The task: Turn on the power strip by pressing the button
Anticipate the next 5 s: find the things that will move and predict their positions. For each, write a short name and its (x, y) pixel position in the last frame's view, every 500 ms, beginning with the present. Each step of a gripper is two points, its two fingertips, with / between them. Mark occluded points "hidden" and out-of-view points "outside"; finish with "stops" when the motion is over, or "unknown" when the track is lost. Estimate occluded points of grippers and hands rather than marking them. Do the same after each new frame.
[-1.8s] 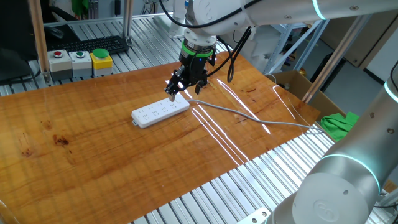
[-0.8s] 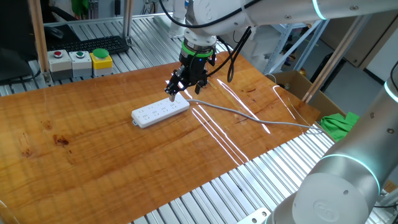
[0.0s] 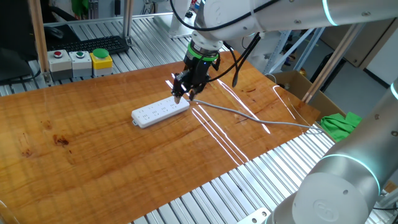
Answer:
gripper: (176, 102)/(191, 99) (180, 102)/(184, 101) (181, 104)/(181, 104) (181, 107)/(181, 107) (181, 108)/(181, 108) (182, 106)/(182, 106) (183, 104)/(183, 104) (183, 100)/(183, 100) (183, 98)/(183, 98) stops

